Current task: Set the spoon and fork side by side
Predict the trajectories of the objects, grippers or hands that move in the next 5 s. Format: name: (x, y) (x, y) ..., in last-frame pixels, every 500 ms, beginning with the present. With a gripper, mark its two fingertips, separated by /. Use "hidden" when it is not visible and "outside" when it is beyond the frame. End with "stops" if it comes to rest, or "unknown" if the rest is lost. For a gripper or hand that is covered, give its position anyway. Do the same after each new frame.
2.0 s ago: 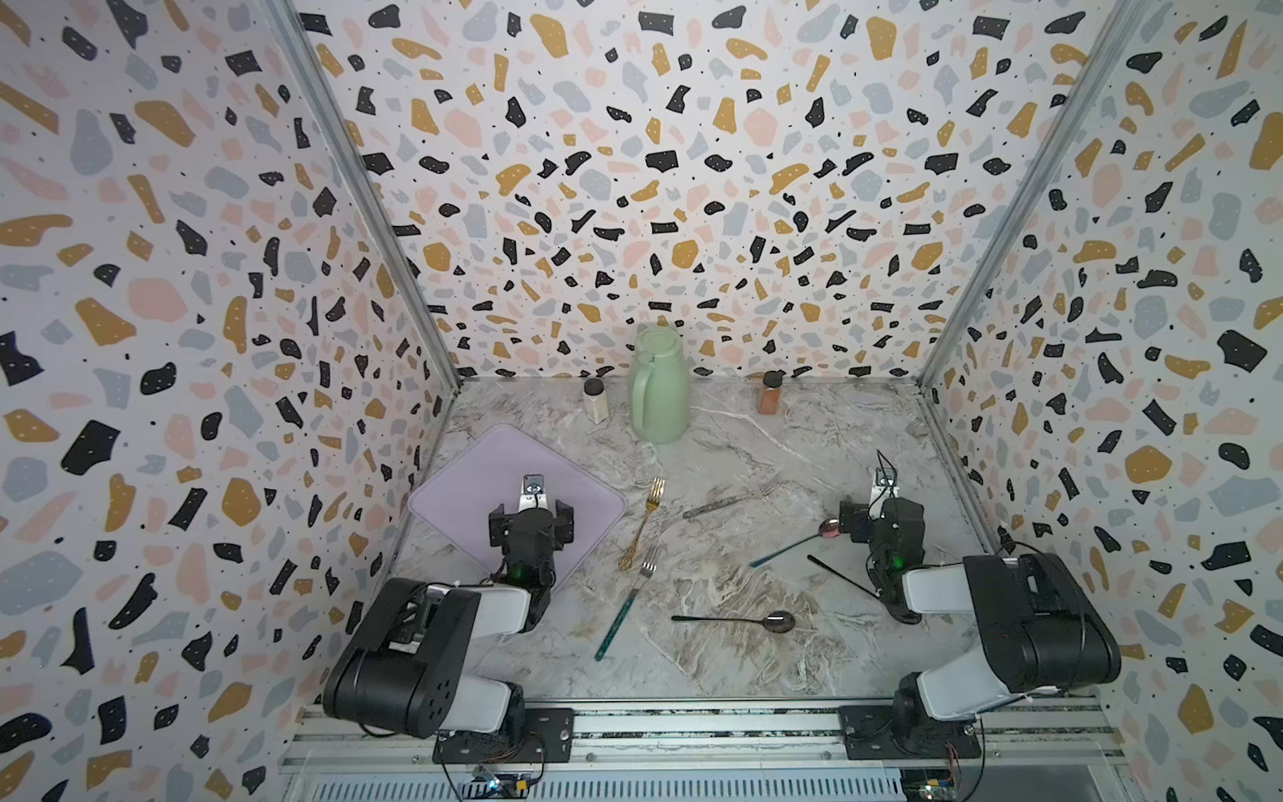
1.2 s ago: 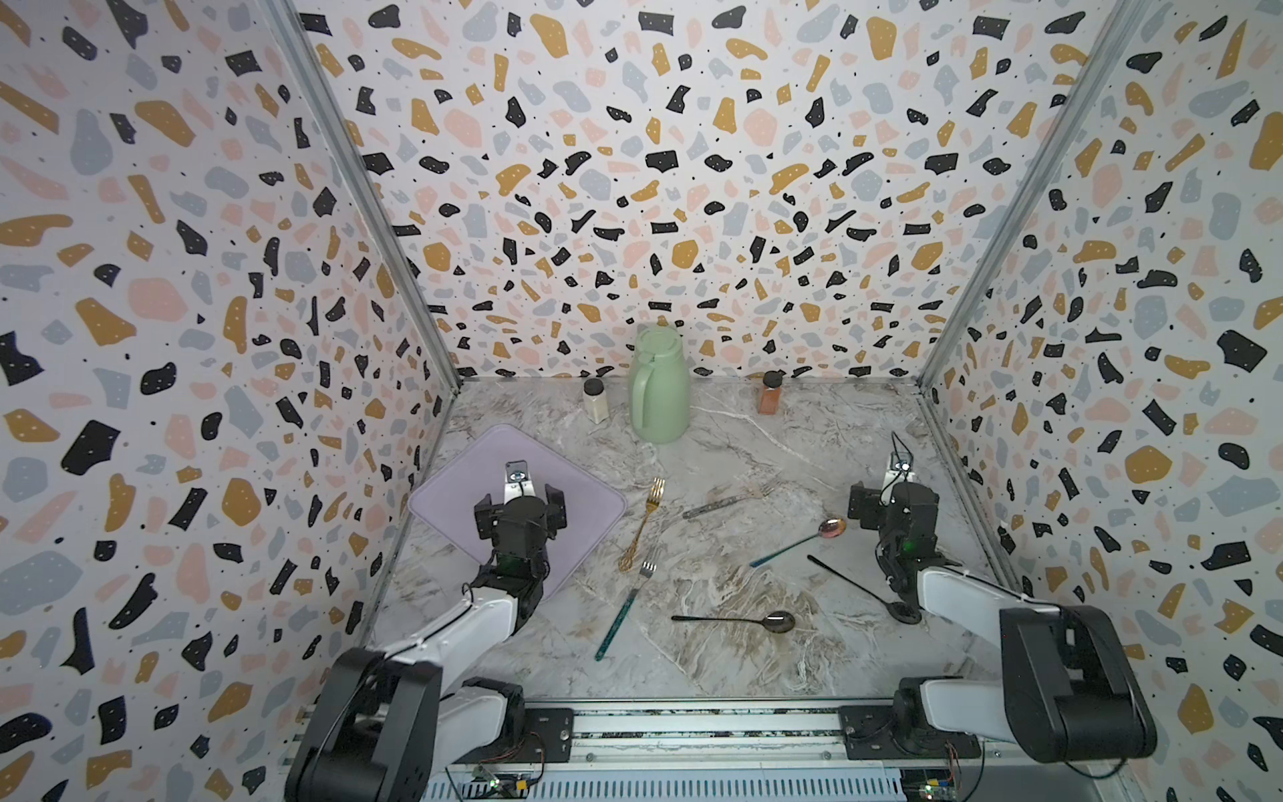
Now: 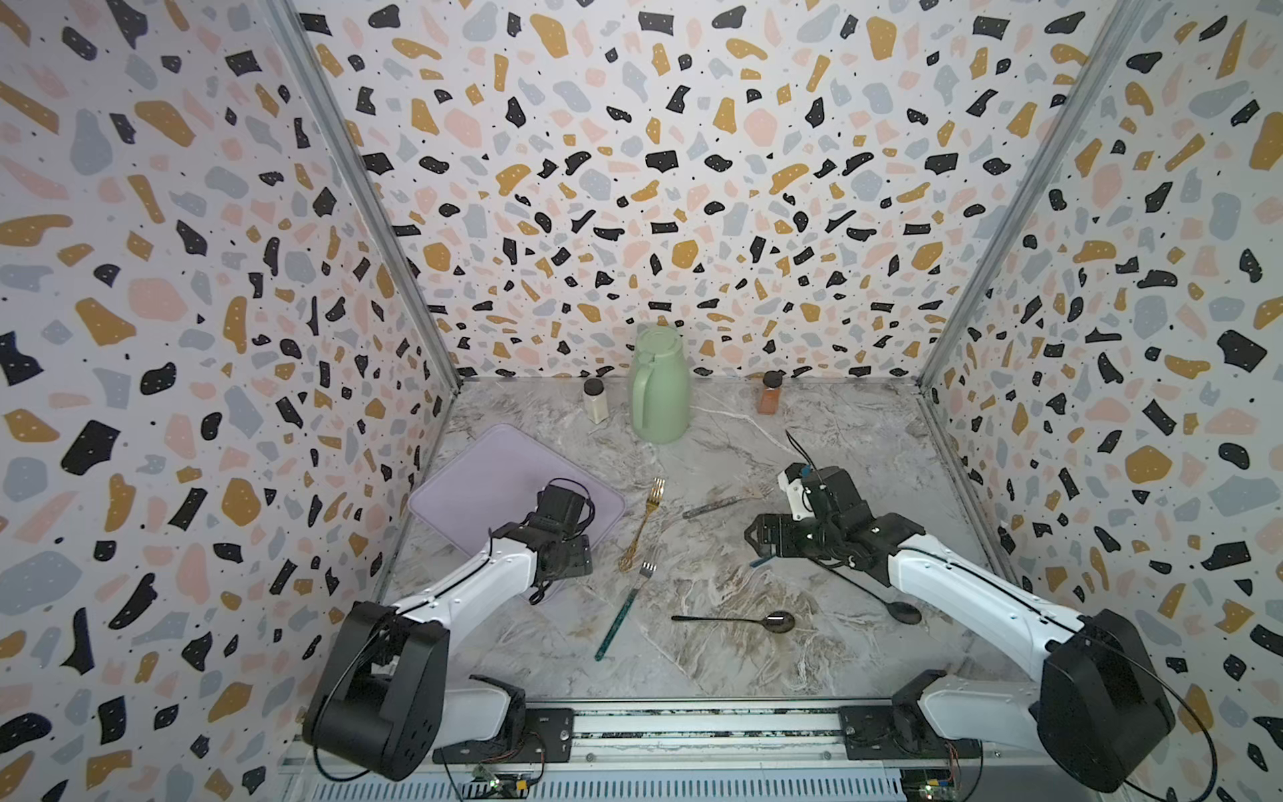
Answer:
lilac tray: (515, 507) (515, 507) (514, 512) (526, 546) (569, 533) (619, 524) (661, 519) (684, 517) stops
gold fork: (641, 525) (641, 525) (642, 525) (644, 525) hidden hidden hidden (782, 509) stops
silver fork with grey handle: (726, 503) (726, 503) (726, 503) (726, 503) (731, 502) (755, 497) (773, 498) (788, 504) stops
fork with teal handle: (625, 610) (625, 610) (625, 610) (626, 610) (638, 618) (650, 626) stops
left gripper: (555, 571)/(579, 565) (564, 571)/(576, 567) (578, 569)/(588, 567) (616, 557)/(626, 557) (663, 550)/(673, 550) (709, 545)/(719, 545) (751, 541)/(761, 541) (773, 537)/(785, 537) (763, 534)/(781, 535) (711, 527)/(737, 531) (638, 553)/(665, 558)
right gripper: (752, 535)/(778, 555) (750, 535)/(776, 555) (752, 536)/(778, 556) (760, 539)/(784, 559) (786, 534)/(810, 554) (805, 535)/(829, 555) (817, 535)/(841, 554) (822, 530)/(846, 548) (818, 521)/(842, 539) (806, 513)/(830, 526) (797, 513)/(821, 521)

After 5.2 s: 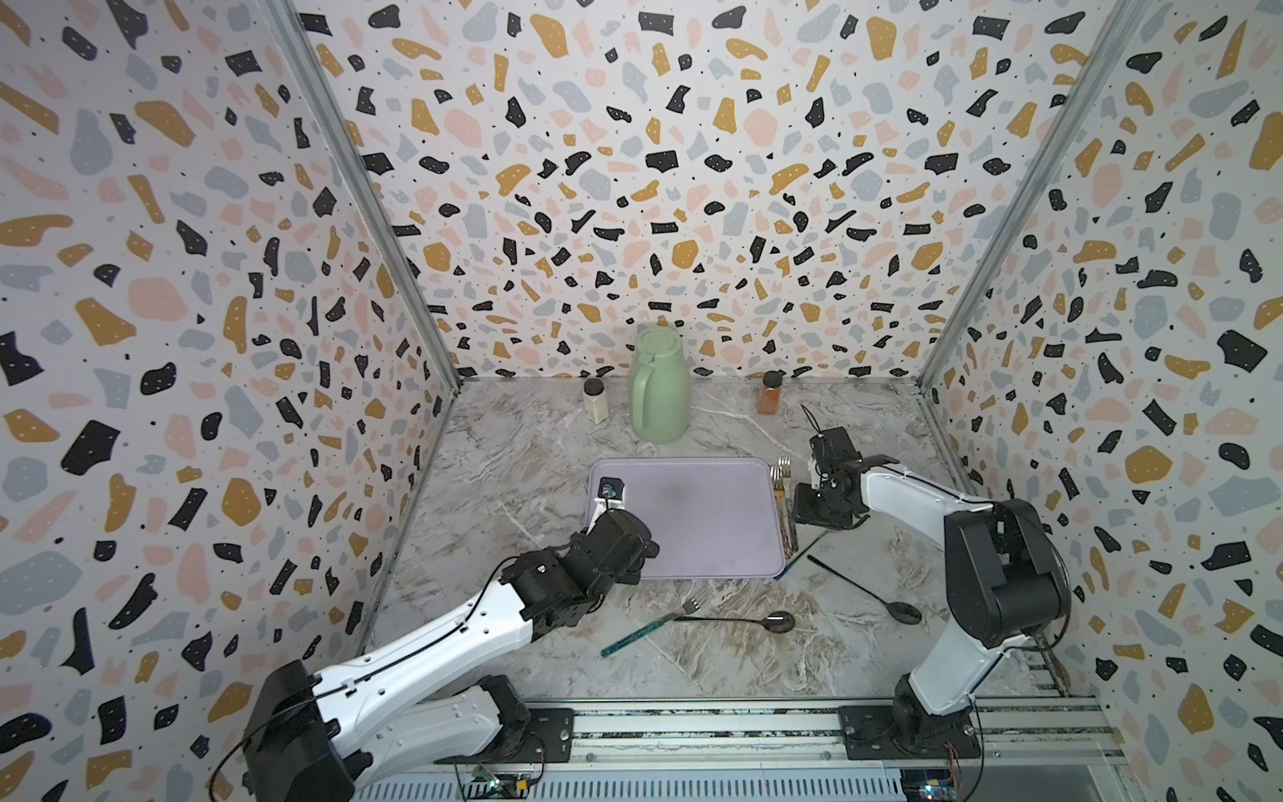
silver fork with grey handle: (790, 505) (793, 505) (797, 505) (800, 505) (800, 499) (765, 489) (692, 484) (644, 496) (624, 503) (610, 508) (599, 511)
left gripper: (609, 563)/(635, 569) (611, 565)/(637, 571) (611, 566)/(638, 572) (611, 567)/(637, 573) (608, 568)/(635, 574) (593, 567)/(620, 572) (564, 565)/(592, 567) (543, 579)/(571, 581) (535, 584)/(563, 586) stops
right gripper: (794, 513)/(818, 519) (790, 515)/(810, 518) (793, 515)/(807, 516) (796, 515)/(806, 515) (796, 510)/(806, 510) (761, 501)/(771, 501) (688, 498)/(698, 498) (638, 510)/(648, 510) (618, 517)/(628, 517) (607, 522)/(619, 522) (612, 520)/(632, 521)

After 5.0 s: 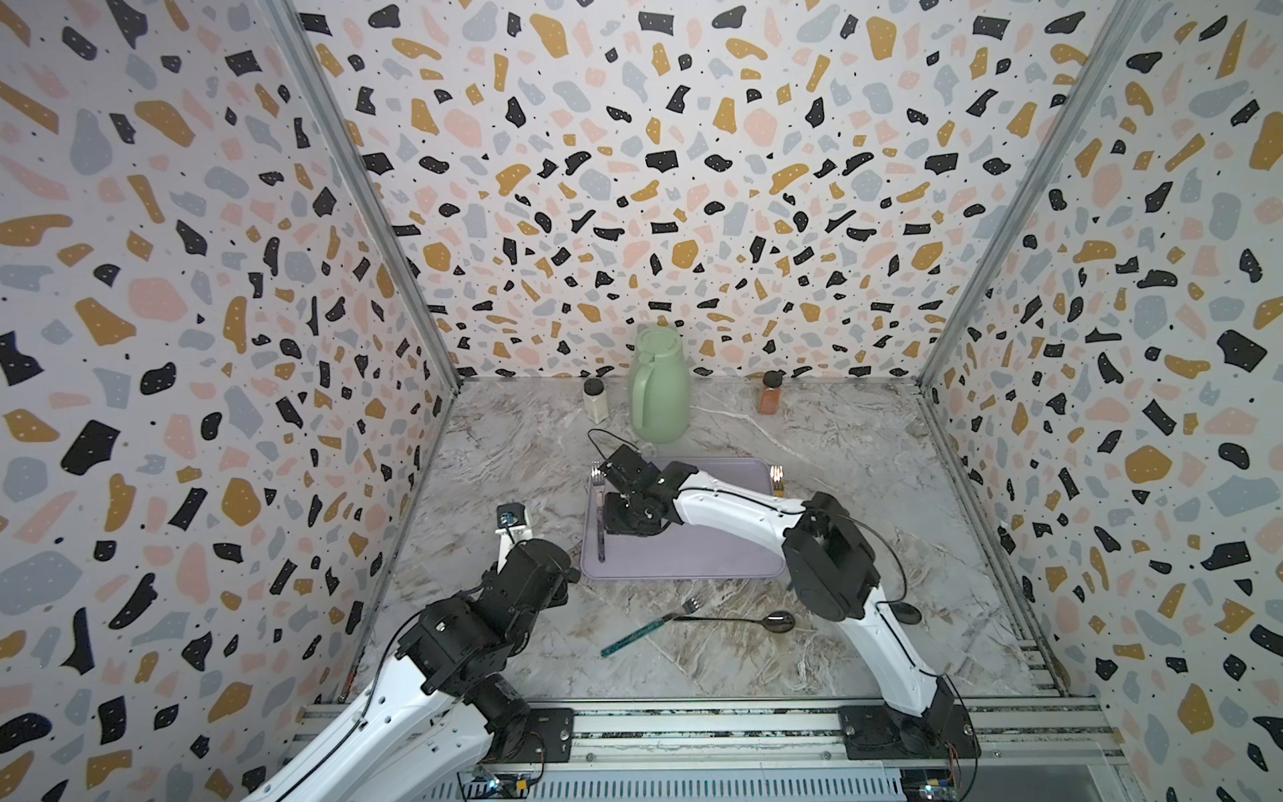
left gripper: (529, 587)/(557, 589) (580, 559)/(607, 562) (593, 539)/(619, 539) (592, 539)/(616, 539) (595, 541)/(614, 541) (597, 544)/(609, 544) (597, 545)/(607, 545) (603, 542)/(621, 543) (603, 539)/(625, 541) (595, 537)/(617, 539) (591, 539)/(613, 541)
right gripper: (605, 523)/(625, 523) (700, 501)/(720, 504) (796, 523)/(816, 531) (806, 534)/(826, 543) (814, 540)/(833, 550) (811, 547)/(830, 556) (808, 549)/(823, 556) (808, 549)/(819, 554) (807, 548)/(817, 550) (806, 545)/(816, 545) (807, 540)/(817, 540)

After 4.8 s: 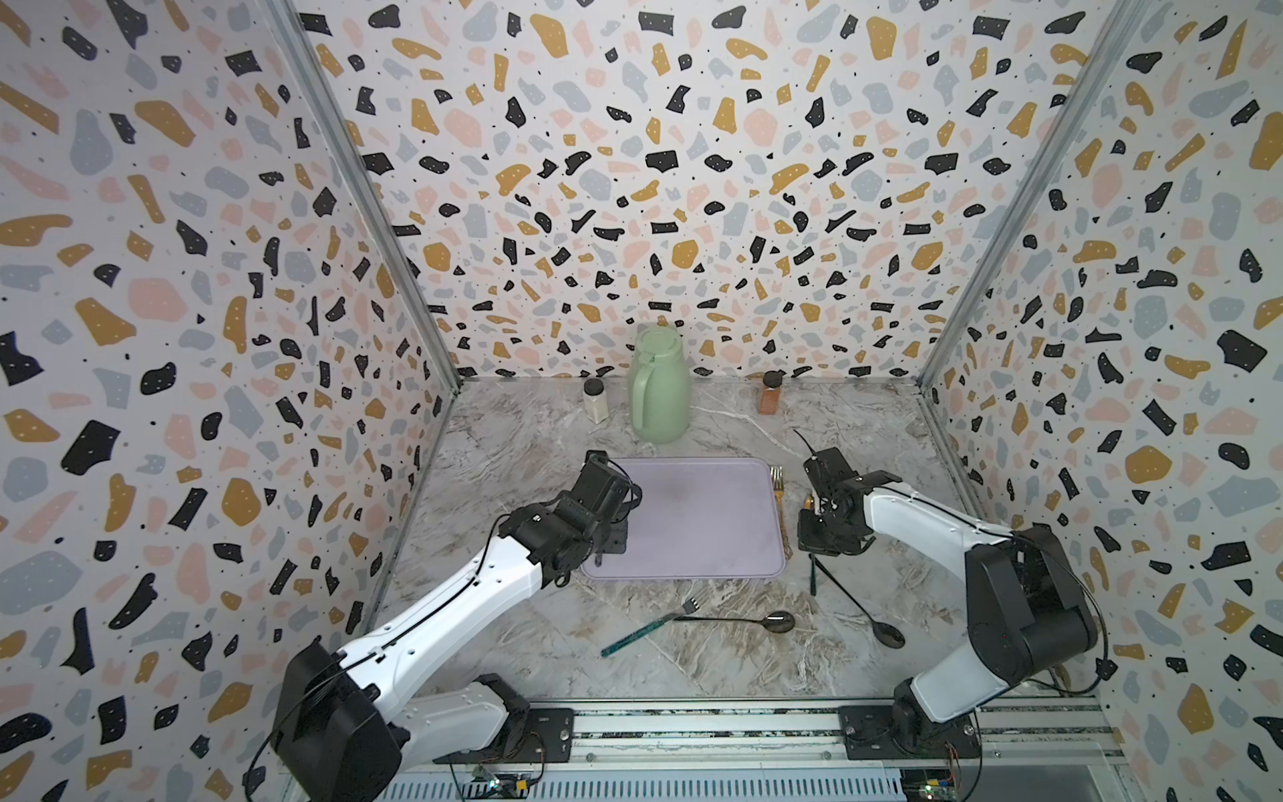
iridescent spoon: (812, 545) (812, 545) (814, 545) (775, 517) (689, 516) (641, 521) (631, 518) stops
left gripper: (593, 537)/(615, 539) (587, 543)/(609, 545) (585, 545)/(607, 547) (573, 549)/(596, 550) (550, 554)/(574, 555) (545, 556)/(569, 556) (545, 557)/(569, 557) (545, 557)/(569, 557) (546, 558)/(570, 558) (553, 561)/(577, 563) (626, 587)/(648, 599)
right gripper: (806, 541)/(816, 541) (808, 537)/(818, 537) (808, 535)/(818, 535) (771, 507)/(781, 507) (685, 506)/(695, 506) (637, 513)/(647, 513) (627, 510)/(637, 510) (622, 510)/(634, 510) (622, 510)/(638, 510) (662, 489)/(682, 491) (773, 475)/(791, 486)

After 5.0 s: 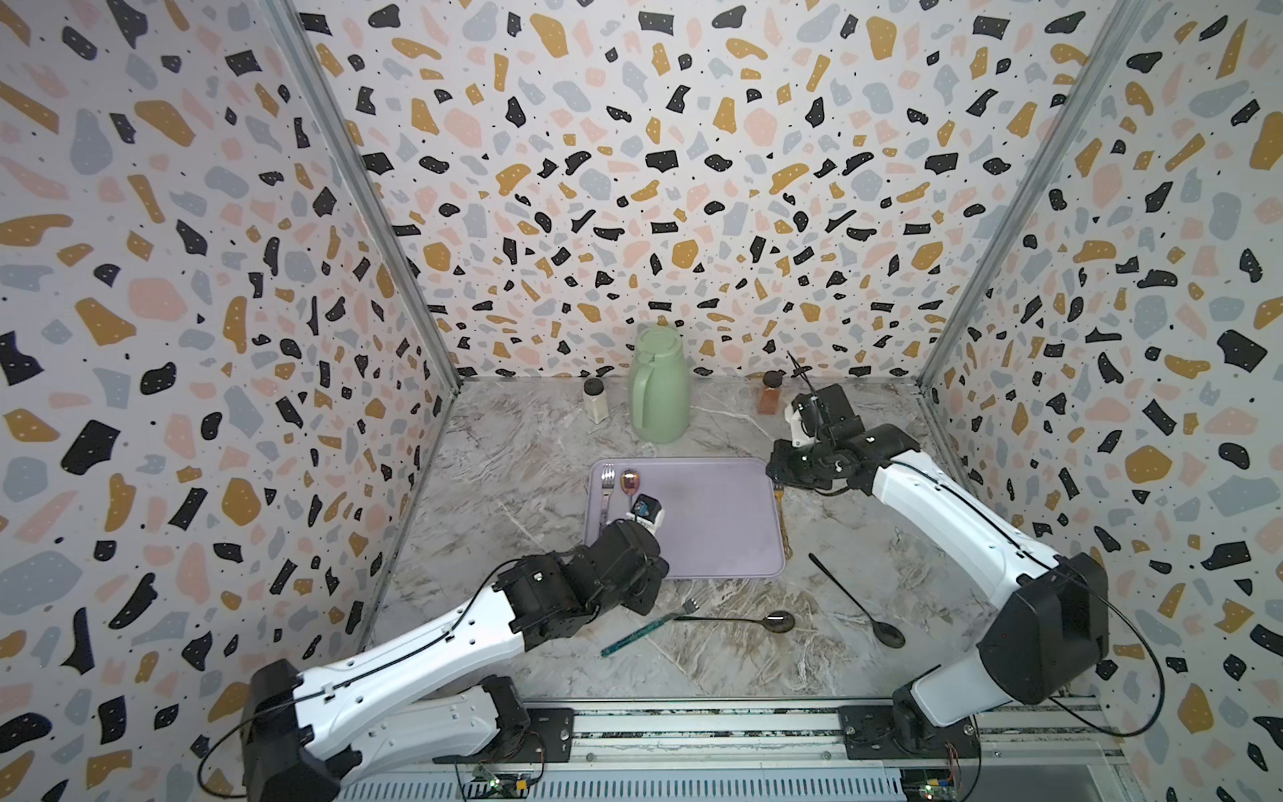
fork with teal handle: (652, 626) (652, 626) (652, 626) (652, 626) (660, 632) (670, 597) (666, 515) stops
left gripper: (625, 583)/(648, 595) (628, 638)/(648, 654) (628, 638)/(648, 654) (634, 640)/(648, 652) (644, 646)/(652, 652) (646, 630)/(654, 636) (657, 560)/(666, 563) (663, 542)/(673, 542) (664, 541)/(674, 541) (661, 537)/(679, 537) (667, 543)/(689, 548)
right gripper: (772, 473)/(790, 483) (790, 505)/(802, 519) (782, 517)/(794, 531) (780, 519)/(792, 533) (780, 521)/(792, 535) (780, 521)/(792, 535) (782, 518)/(794, 532) (780, 519)/(792, 533) (784, 529)/(796, 543) (789, 535)/(802, 549) (794, 539)/(806, 553)

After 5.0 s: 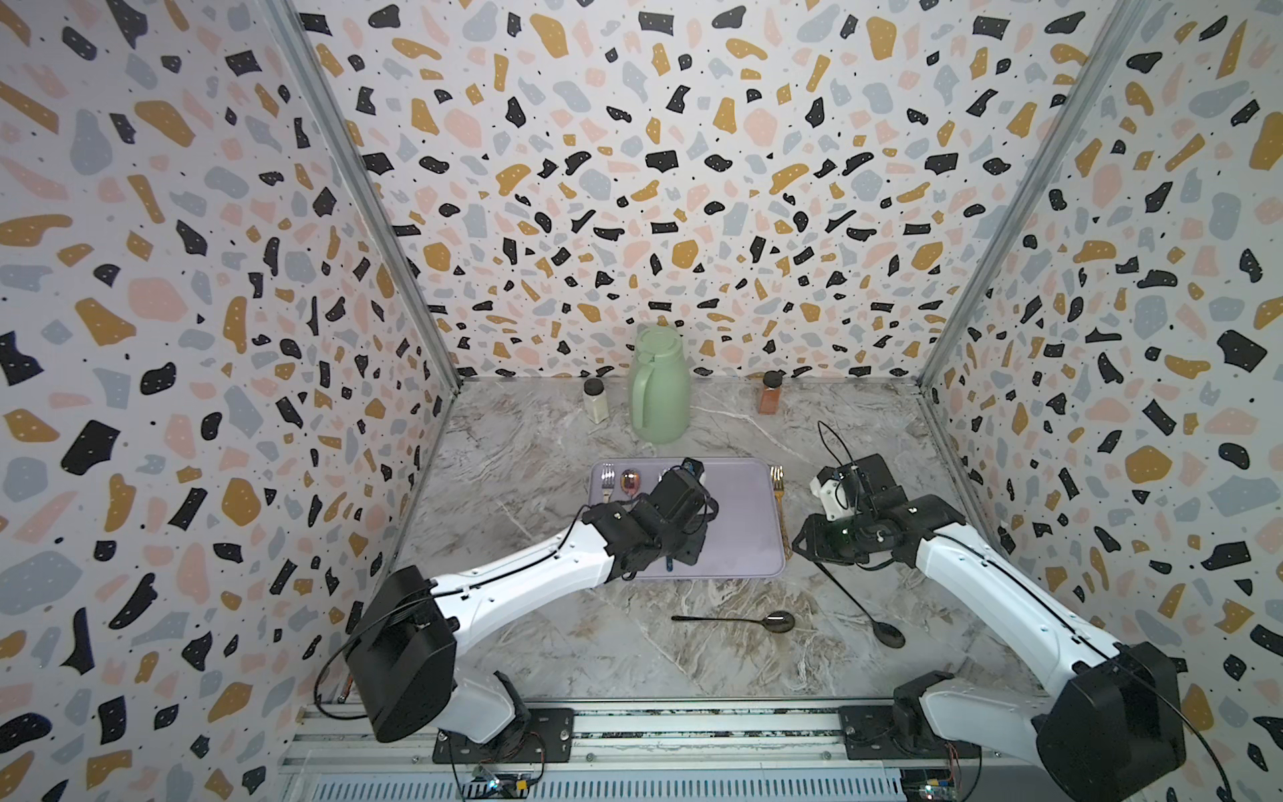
glossy dark spoon: (734, 620) (734, 620) (734, 620) (734, 620) (736, 628) (724, 583) (707, 521) (696, 514) stops
left gripper: (668, 543)/(690, 549) (691, 577)/(705, 592) (714, 608)/(720, 632) (718, 612)/(722, 632) (720, 626)/(722, 636) (710, 591)/(718, 599) (698, 540)/(706, 543) (690, 526)/(700, 526) stops
right gripper: (794, 539)/(806, 553) (797, 545)/(809, 560) (800, 550)/(812, 566) (802, 553)/(814, 569) stops

